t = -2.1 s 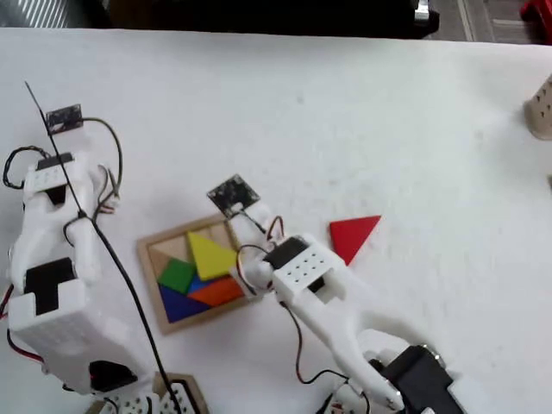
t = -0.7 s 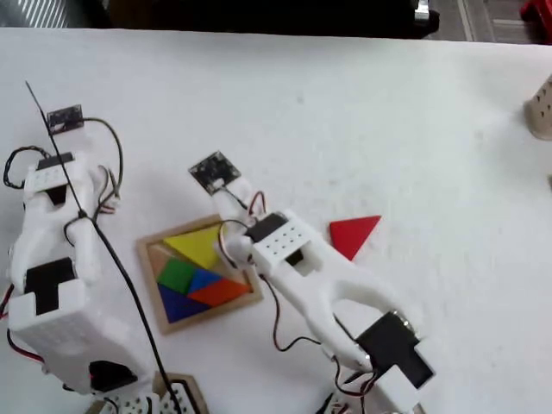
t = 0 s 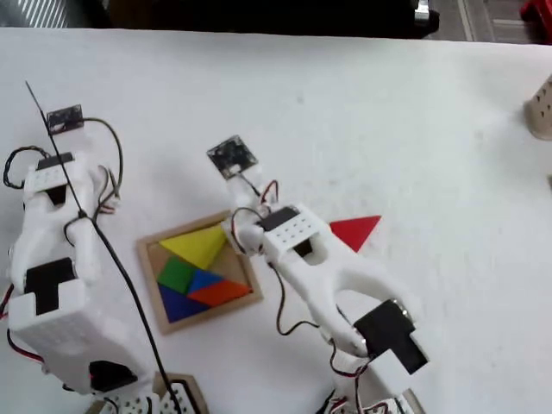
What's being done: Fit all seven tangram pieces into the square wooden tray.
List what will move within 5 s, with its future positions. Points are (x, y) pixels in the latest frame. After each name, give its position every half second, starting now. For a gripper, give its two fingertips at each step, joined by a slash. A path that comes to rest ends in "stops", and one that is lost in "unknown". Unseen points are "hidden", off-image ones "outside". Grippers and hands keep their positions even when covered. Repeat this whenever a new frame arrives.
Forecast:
left gripper: (90, 216)/(100, 214) (90, 216)/(100, 214) (90, 216)/(100, 214) (90, 216)/(100, 214) (90, 216)/(101, 214) (95, 217)/(105, 215) (110, 216)/(121, 215) (127, 221)/(136, 222) (136, 248)/(146, 249) (138, 244)/(148, 245) (139, 240)/(150, 241)
right gripper: (226, 233)/(235, 224) (209, 243)/(218, 234) (209, 238)/(219, 228) (209, 237)/(218, 227) (216, 251)/(226, 241) (244, 271)/(253, 262) (288, 266)/(299, 259) (328, 255)/(342, 251) (351, 248)/(377, 247) (356, 247)/(383, 247) (361, 245)/(389, 248)

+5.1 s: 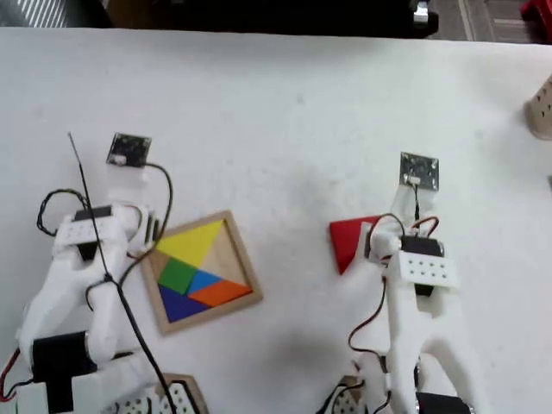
red triangle piece: (350, 237) (348, 237) (320, 221) (301, 231) (301, 231) (301, 231) (301, 229) stops
left gripper: (140, 239)/(150, 241) (140, 239)/(150, 241) (140, 239)/(150, 241) (140, 239)/(150, 241) (166, 240)/(177, 243) (265, 231)/(292, 253) (276, 222)/(300, 248) (288, 212)/(309, 242) (288, 213)/(308, 245) (286, 214)/(303, 255) (289, 216)/(304, 259)
right gripper: (362, 245)/(390, 248) (340, 241)/(373, 245) (306, 229)/(340, 228) (289, 243)/(324, 235) (373, 243)/(398, 248) (403, 250)/(423, 256) (403, 247)/(423, 252) (404, 243)/(423, 248) stops

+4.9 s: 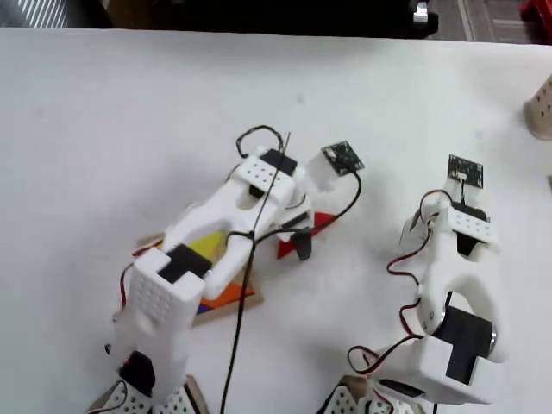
red triangle piece: (301, 226) (302, 226) (303, 226) (302, 219) (299, 208) (296, 196) stops
left gripper: (289, 216)/(304, 259) (290, 216)/(301, 258) (292, 209)/(302, 248) (293, 201)/(303, 235) (294, 194)/(301, 224) (294, 188)/(300, 213) (287, 190)/(292, 214) (293, 182)/(307, 199) (284, 190)/(298, 227) (287, 184)/(298, 220) (288, 183)/(298, 222)

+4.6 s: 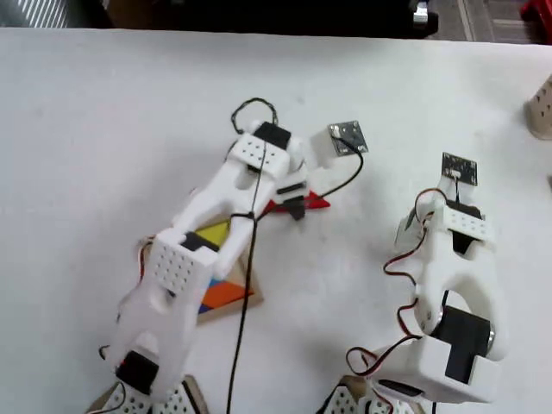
red triangle piece: (293, 198) (293, 198) (293, 198) (290, 196) (285, 193) (279, 191) (279, 191) (279, 191) (279, 191) (279, 193) (284, 211)
left gripper: (288, 183)/(298, 219) (288, 183)/(298, 222) (288, 183)/(298, 226) (285, 182)/(295, 222) (281, 181)/(288, 214) (276, 179)/(282, 206) (276, 181)/(281, 200) (276, 181)/(281, 198) (277, 182)/(285, 195) (269, 177)/(275, 183) (269, 201)/(276, 206)

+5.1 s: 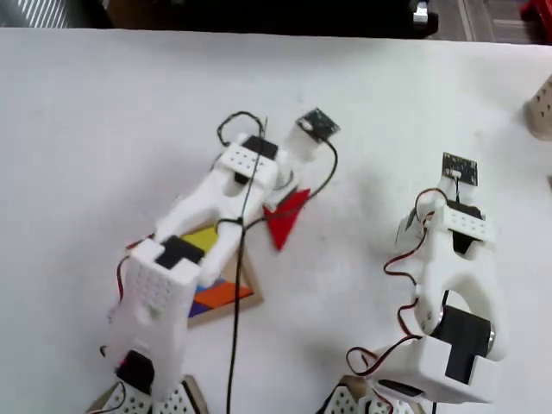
red triangle piece: (285, 215) (303, 235) (303, 235) (303, 235) (303, 235) (303, 235) (304, 235) (304, 235) (304, 235) (304, 228) (304, 218)
left gripper: (269, 205)/(276, 210) (276, 229)/(283, 236) (281, 231)/(301, 236) (287, 230)/(326, 235) (285, 235)/(319, 242) (286, 236)/(319, 243) (290, 234)/(313, 239) (292, 232)/(311, 238) (289, 235)/(321, 243) (288, 235)/(321, 246) (289, 232)/(309, 245)

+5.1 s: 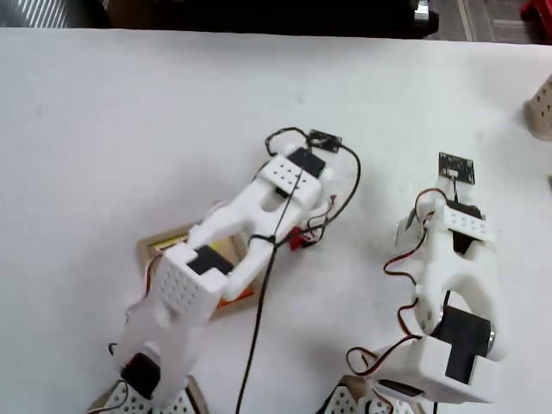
red triangle piece: (304, 216) (303, 213) (303, 212) (302, 212) (302, 212) (302, 213) (301, 215) (299, 227) (295, 255) (295, 268) (295, 268)
left gripper: (289, 231)/(307, 245) (290, 230)/(306, 242) (292, 221)/(308, 231) (293, 205)/(308, 212) (293, 209)/(308, 216) (293, 214)/(308, 221) (290, 214)/(304, 221) (288, 213)/(302, 220) (272, 231)/(286, 238) (219, 231)/(233, 236) (151, 214)/(166, 212)
right gripper: (398, 241)/(417, 246) (398, 241)/(417, 246) (398, 241)/(417, 246) (398, 241)/(417, 246) (398, 241)/(417, 246) (398, 241)/(417, 246) (398, 241)/(417, 246) (398, 241)/(417, 246) (398, 241)/(417, 246) (392, 243)/(411, 245) (353, 257)/(374, 251)

